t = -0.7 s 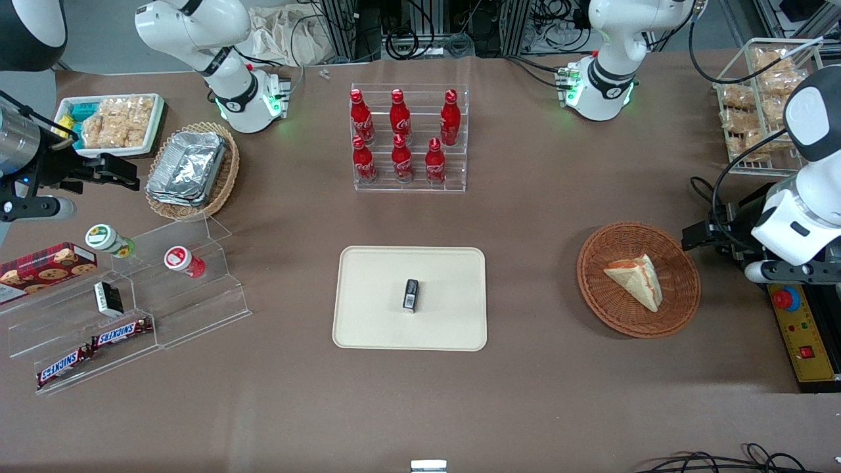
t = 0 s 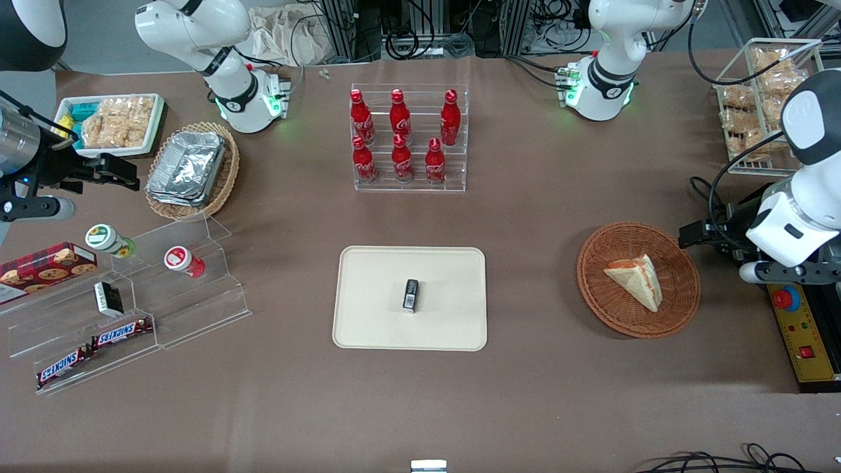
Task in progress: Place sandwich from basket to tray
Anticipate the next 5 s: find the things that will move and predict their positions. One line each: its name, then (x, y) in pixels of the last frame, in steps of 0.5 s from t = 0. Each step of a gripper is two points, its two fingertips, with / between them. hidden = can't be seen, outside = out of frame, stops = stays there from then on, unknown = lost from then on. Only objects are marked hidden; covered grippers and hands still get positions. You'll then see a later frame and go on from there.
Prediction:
triangular sandwich: (636, 280) (636, 280) (636, 280) (636, 280) (636, 280) (636, 280) (636, 279) (630, 270) (578, 268) (526, 268) (486, 280)
gripper: (682, 251)/(729, 251) (663, 257)/(705, 254) (650, 276)/(684, 262) (641, 283)/(671, 266) (636, 285)/(663, 267) (635, 287)/(658, 270) (641, 283)/(649, 277) (643, 269)/(647, 265) (601, 250)/(607, 248) (519, 251)/(525, 252) (482, 268)/(486, 269)

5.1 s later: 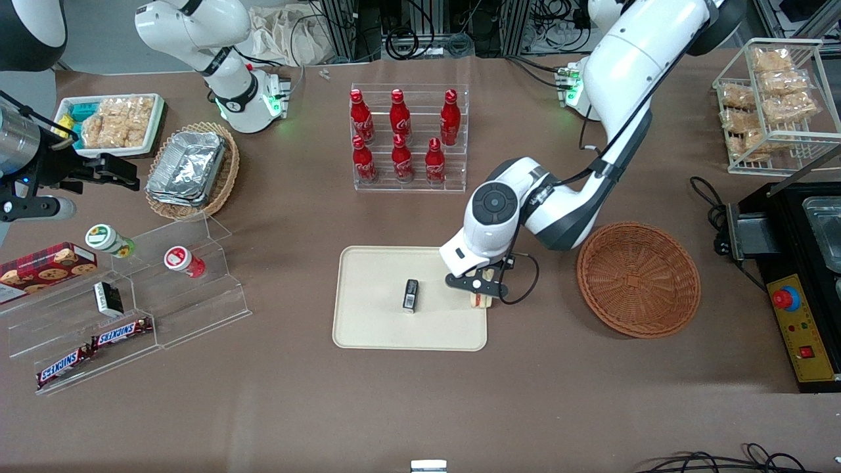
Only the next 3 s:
triangular sandwich: (480, 282) (470, 290) (462, 288) stops
gripper: (478, 271)/(483, 272) (467, 282)/(472, 283) (457, 282)/(468, 284) (461, 268)/(496, 274) (508, 260)/(549, 261) (609, 250)/(657, 249) (663, 247)/(714, 240)

